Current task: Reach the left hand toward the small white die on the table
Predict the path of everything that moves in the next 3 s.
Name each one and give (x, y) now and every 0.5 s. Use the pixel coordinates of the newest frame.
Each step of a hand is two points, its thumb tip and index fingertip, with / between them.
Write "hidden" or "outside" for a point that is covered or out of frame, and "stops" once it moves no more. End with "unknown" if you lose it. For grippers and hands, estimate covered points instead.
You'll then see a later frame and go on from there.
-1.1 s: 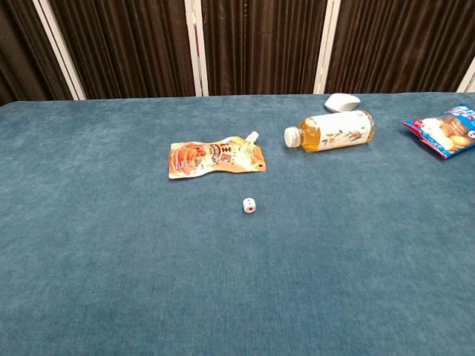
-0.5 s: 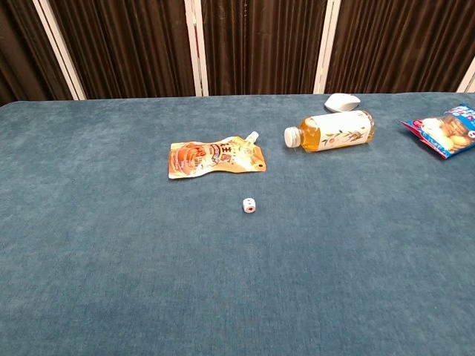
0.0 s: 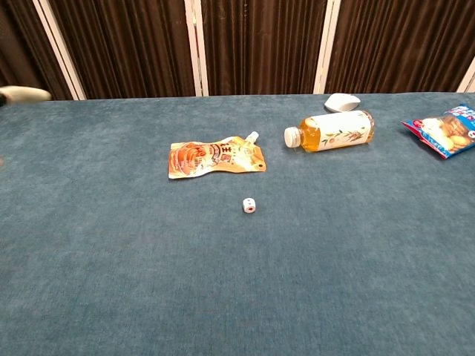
five-fingered robot hand: (1, 162)/(50, 96) (138, 190)/(177, 145) (217, 217)/(250, 179) (226, 231)/(256, 196) (220, 241)/(252, 202) (224, 253)/(259, 213) (205, 223)/(246, 165)

